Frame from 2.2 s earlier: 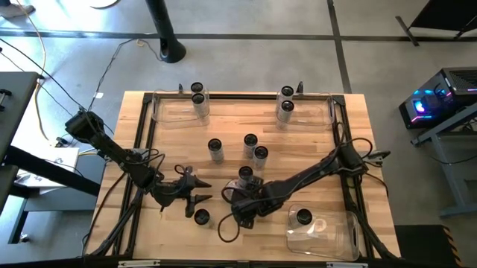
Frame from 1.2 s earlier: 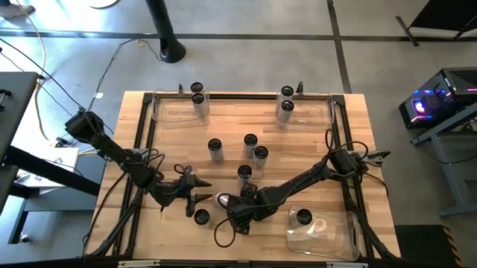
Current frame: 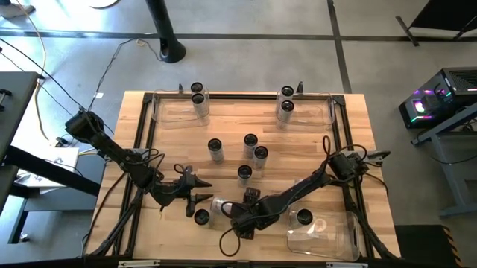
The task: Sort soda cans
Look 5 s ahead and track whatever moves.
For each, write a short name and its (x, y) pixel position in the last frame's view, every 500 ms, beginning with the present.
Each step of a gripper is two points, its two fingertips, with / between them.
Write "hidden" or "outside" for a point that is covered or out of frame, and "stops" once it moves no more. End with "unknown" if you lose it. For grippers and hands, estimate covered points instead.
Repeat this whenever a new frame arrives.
silver can with black top: (229, 208) (230, 205) (249, 203) (266, 195) (265, 196) (264, 187) (256, 183) (249, 189) (245, 196) (255, 202) (263, 203)
silver can with black top: (294, 193) (294, 193) (294, 193) (291, 190) (288, 188) (284, 184) (281, 181) (276, 177) (271, 172) stops
robot's left gripper: (212, 187)/(213, 196) (213, 185)/(214, 195) (218, 185)/(219, 196) (237, 185)/(236, 199) (255, 174)/(256, 196) (257, 180)/(256, 202) (257, 175)/(256, 197) (258, 175)/(258, 195) (255, 184)/(253, 199) (268, 202)/(261, 215) (272, 200)/(265, 213)
robot's right gripper: (240, 221)/(243, 204) (240, 214)/(243, 202) (261, 212)/(266, 199) (274, 204)/(279, 190) (263, 203)/(268, 188) (270, 193)/(277, 179) (256, 191)/(262, 177) (252, 192)/(257, 178) (264, 202)/(269, 181) (269, 217)/(268, 192) (258, 212)/(258, 189)

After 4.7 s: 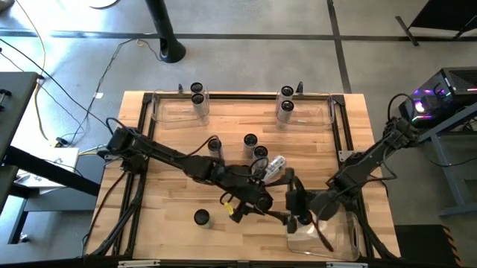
silver can with black top: (262, 203) (263, 204) (264, 204) (268, 207) (292, 221) (319, 239) (324, 230) (319, 222) stops
robot's left gripper: (272, 200)/(265, 213) (271, 200)/(264, 213) (272, 199)/(265, 213) (272, 195)/(265, 211) (263, 188)/(257, 204) (256, 185)/(254, 201) (250, 185)/(250, 201) stops
robot's right gripper: (263, 211)/(262, 188) (256, 213)/(256, 191) (259, 215)/(257, 195) (260, 212)/(260, 196) (292, 226)/(291, 208) (330, 253)/(326, 234) (323, 233)/(323, 217) (314, 223)/(316, 209) (313, 226)/(315, 213) (314, 227)/(316, 213) (314, 221)/(315, 208)

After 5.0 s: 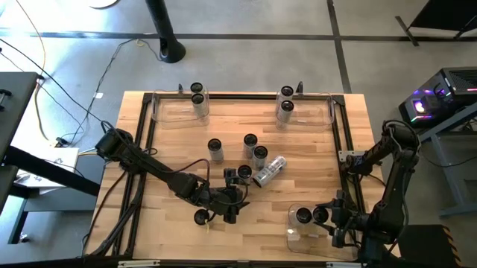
silver can with black top: (270, 171) (270, 171) (270, 171) (270, 171) (270, 171) (270, 171) (270, 172) (273, 177) (274, 176) (281, 172) (288, 168)
robot's left gripper: (250, 185)/(250, 201) (250, 185)/(250, 201) (250, 185)/(250, 202) (253, 185)/(254, 202) (218, 171)/(225, 187) (208, 176)/(215, 191) (197, 162)/(205, 178) (198, 163)/(206, 179) (198, 163)/(206, 179) (198, 163)/(206, 179) (211, 177)/(215, 194)
robot's right gripper: (314, 221)/(315, 208) (314, 224)/(316, 206) (317, 224)/(319, 205) (310, 212)/(313, 192) (281, 183)/(281, 166) (278, 176)/(276, 160) (280, 177)/(277, 162) (287, 181)/(285, 166) (283, 181)/(281, 168) (294, 183)/(293, 172) (297, 175)/(298, 162)

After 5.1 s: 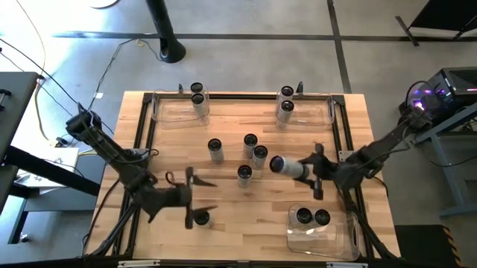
silver can with black top: (289, 167) (276, 198) (268, 198) (266, 196) (260, 188) (258, 186) (258, 187) (247, 195) (212, 185) (184, 175) (189, 182)
robot's left gripper: (218, 187)/(219, 206) (232, 169)/(231, 190) (253, 183)/(251, 203) (257, 183)/(252, 206) (260, 178)/(257, 201) (266, 178)/(263, 200) (265, 184)/(262, 201) (256, 190)/(255, 206) (208, 171)/(215, 185) (185, 167)/(192, 176) (192, 175)/(196, 186)
robot's right gripper: (292, 179)/(293, 165) (273, 210)/(269, 195) (270, 206)/(267, 191) (265, 205)/(264, 189) (259, 195)/(259, 180) (258, 192)/(258, 177) (258, 195)/(258, 176) (263, 191)/(264, 172) (273, 191)/(275, 172) (284, 201)/(286, 180) (281, 193)/(285, 173)

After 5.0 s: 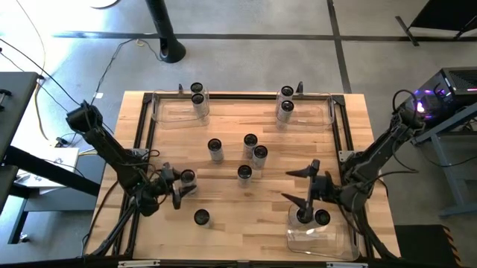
silver can with black top: (285, 113) (285, 113) (285, 113) (285, 113) (285, 113) (285, 112) (284, 126) (281, 164) (274, 186) (264, 196) (262, 198)
robot's left gripper: (192, 175)/(196, 186) (193, 177)/(197, 191) (194, 178)/(196, 194) (192, 168)/(197, 186) (192, 167)/(197, 184) (192, 167)/(197, 184) (192, 168)/(197, 185) (199, 178)/(203, 198) (223, 196)/(224, 217) (231, 196)/(230, 216) (240, 202)/(237, 222)
robot's right gripper: (281, 193)/(285, 173) (280, 188)/(284, 170) (275, 157)/(284, 142) (282, 112)/(296, 105) (279, 110)/(292, 103) (280, 111)/(290, 105) (287, 104)/(297, 98) (281, 163)/(285, 151) (269, 195)/(271, 183) (259, 204)/(260, 188) (266, 206)/(266, 188)

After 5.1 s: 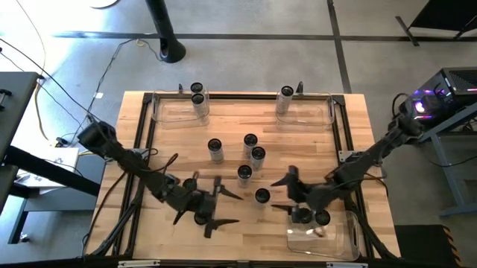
silver can with black top: (262, 198) (262, 198) (262, 198) (262, 198) (261, 196) (245, 185) (217, 143) (190, 101) (185, 96) (187, 101) (188, 104)
robot's left gripper: (244, 200)/(241, 220) (267, 189)/(262, 210) (265, 184)/(262, 203) (267, 187)/(263, 206) (267, 190)/(265, 203) (252, 170)/(252, 187) (179, 85)/(191, 95) (160, 73)/(173, 78) (169, 85)/(181, 87) (176, 89)/(188, 91) (179, 87)/(191, 90)
robot's right gripper: (272, 205)/(271, 187) (287, 206)/(289, 186) (285, 211)/(286, 191) (285, 211)/(286, 191) (285, 211)/(286, 191) (285, 211)/(286, 191) (285, 210)/(287, 190) (284, 208)/(287, 188) (283, 209)/(286, 189) (283, 204)/(287, 185) (281, 201)/(286, 183)

